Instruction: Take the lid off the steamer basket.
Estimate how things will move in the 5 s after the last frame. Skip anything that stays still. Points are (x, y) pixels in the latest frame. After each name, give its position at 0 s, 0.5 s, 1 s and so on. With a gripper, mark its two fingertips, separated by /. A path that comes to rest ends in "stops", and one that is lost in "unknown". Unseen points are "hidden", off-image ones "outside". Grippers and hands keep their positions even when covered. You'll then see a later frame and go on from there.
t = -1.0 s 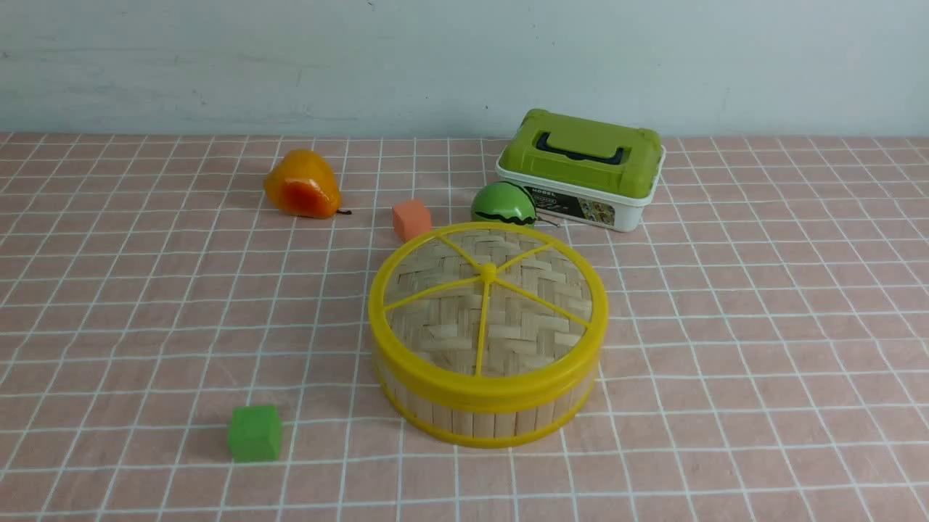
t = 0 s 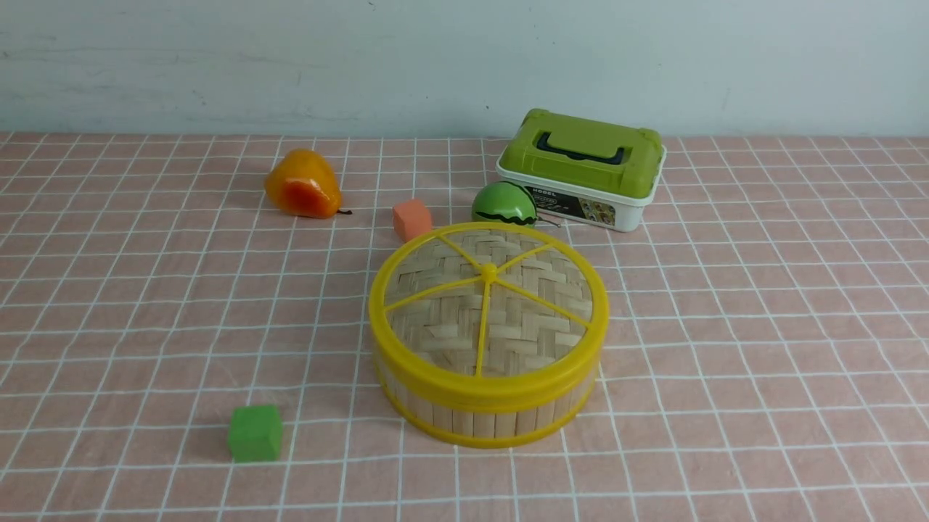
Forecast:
yellow-rimmed woven bamboo steamer lid: (488, 310) (488, 310) (488, 310) (488, 310) (488, 310) (488, 310) (488, 310) (509, 219) (806, 325) (758, 361) (758, 361)
robot's right gripper: outside outside outside (840, 215)/(842, 214) (518, 195)/(542, 189) (434, 233)/(477, 220) (450, 265)/(484, 255) (488, 159)/(497, 157) (777, 256)/(787, 256) (735, 310)/(745, 310) (762, 219)/(812, 223)

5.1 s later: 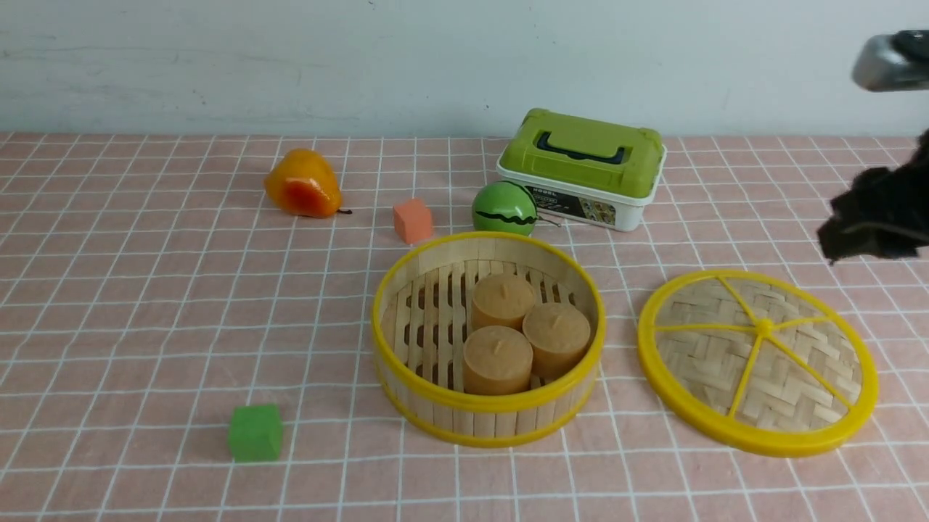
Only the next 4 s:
robot's right gripper: (802, 211)/(844, 213) outside outside outside outside stops

